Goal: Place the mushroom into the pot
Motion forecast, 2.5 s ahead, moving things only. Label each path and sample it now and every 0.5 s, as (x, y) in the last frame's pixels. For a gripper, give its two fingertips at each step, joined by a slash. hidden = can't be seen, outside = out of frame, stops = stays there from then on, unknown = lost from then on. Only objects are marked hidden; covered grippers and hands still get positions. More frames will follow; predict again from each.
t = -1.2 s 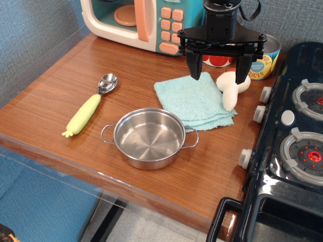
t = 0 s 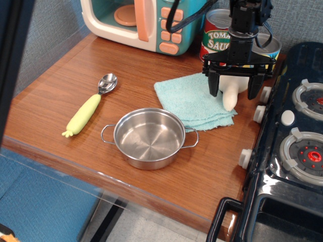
white toy mushroom: (233, 88) (239, 88) (239, 77) (207, 79) (163, 101) (162, 112)
black robot gripper: (214, 96)/(251, 99) (228, 99)/(255, 103) (228, 87)/(243, 89) (193, 89)/(207, 92) (148, 113)/(161, 116) (144, 119)/(169, 124)

